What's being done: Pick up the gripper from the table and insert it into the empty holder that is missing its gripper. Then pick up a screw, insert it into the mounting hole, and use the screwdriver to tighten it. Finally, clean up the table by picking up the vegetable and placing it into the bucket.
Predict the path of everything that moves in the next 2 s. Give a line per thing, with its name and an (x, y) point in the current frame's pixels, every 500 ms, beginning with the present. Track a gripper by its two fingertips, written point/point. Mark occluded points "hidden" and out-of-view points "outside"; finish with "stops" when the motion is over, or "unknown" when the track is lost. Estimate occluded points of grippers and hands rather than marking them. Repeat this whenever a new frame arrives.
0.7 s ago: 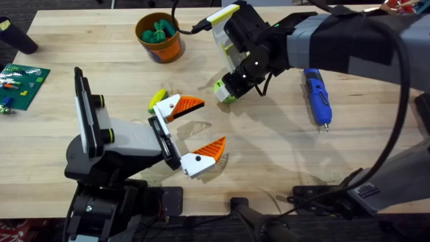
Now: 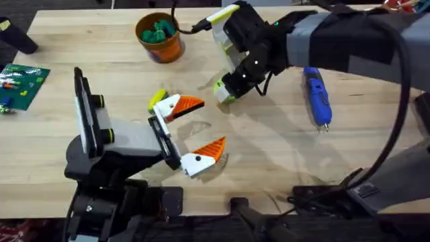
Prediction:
right gripper: (225, 99)/(232, 91) (222, 93)/(231, 88) stops

